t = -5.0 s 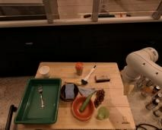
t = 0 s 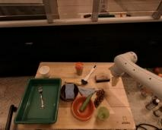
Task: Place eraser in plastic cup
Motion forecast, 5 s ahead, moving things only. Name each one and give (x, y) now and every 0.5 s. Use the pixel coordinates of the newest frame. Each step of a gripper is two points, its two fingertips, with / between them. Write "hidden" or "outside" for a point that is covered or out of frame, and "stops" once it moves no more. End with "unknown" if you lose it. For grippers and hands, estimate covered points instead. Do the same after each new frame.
robot gripper: (114, 85)/(110, 70) (113, 86)/(109, 70) (113, 86)/(109, 71) (112, 86)/(109, 71) (112, 86)/(108, 71) (112, 86)/(108, 71) (111, 86)/(107, 71) (111, 86)/(107, 72) (110, 86)/(106, 72) stops

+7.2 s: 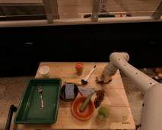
black and gray eraser: (104, 80) (104, 81) (104, 82) (105, 83) (105, 84) (105, 86) (106, 87) (107, 91) (108, 94) (110, 97) (111, 100)
robot gripper: (105, 83)/(102, 76) (105, 84)/(102, 78) (106, 85)/(102, 79) (107, 86)/(103, 80) (107, 87)/(103, 82) (108, 88)/(103, 83) (109, 90)/(103, 85) (110, 93)/(105, 88) (112, 96)/(106, 91) (113, 99)/(107, 94) (115, 102)/(108, 97)

